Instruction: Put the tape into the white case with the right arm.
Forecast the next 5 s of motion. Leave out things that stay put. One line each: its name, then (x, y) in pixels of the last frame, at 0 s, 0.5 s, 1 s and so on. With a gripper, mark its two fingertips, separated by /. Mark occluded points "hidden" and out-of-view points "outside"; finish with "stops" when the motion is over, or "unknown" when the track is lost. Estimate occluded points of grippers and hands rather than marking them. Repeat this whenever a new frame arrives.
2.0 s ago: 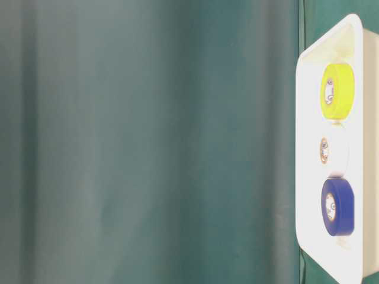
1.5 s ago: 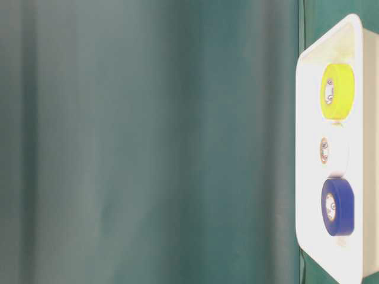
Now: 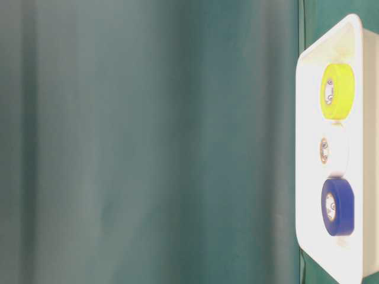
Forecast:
teal tape roll: hidden hidden hidden hidden (342, 50) (333, 57) (319, 69) (354, 83) (356, 86) stops
robot's right gripper: outside outside outside outside (344, 42)/(341, 44) (300, 63)/(299, 62) (302, 69)/(301, 68) (320, 61)/(308, 54) (328, 5)/(315, 4) outside outside

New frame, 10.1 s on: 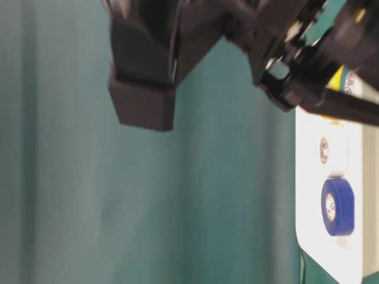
red tape roll: hidden (370, 155) (324, 150) (333, 149) (342, 147) (346, 154) (350, 161) stops
robot's right gripper: outside (353, 155)/(349, 154) (307, 149)/(305, 147) (297, 146)/(295, 144) (308, 142)/(302, 134) (322, 134)/(311, 122) (312, 79)/(301, 72) (310, 0)/(301, 3) outside outside outside

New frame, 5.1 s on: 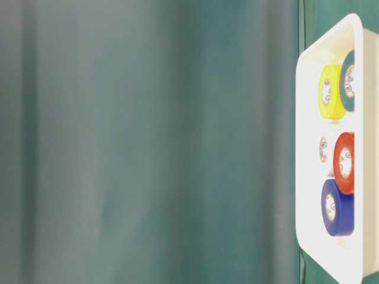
robot's right gripper: outside outside outside/(366, 112) outside outside outside outside outside outside outside outside/(360, 281)

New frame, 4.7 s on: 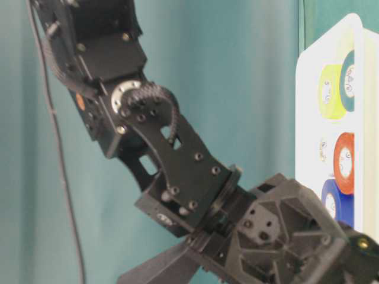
black tape roll: hidden (362, 274) (342, 245) (332, 225) (347, 228) (350, 229) stops
robot's right gripper: outside (345, 270)/(341, 264) (314, 226)/(312, 222) (314, 220)/(312, 216) (317, 231)/(299, 201) (296, 173)/(281, 149) (283, 101)/(274, 90) (291, 26)/(284, 33) outside outside outside

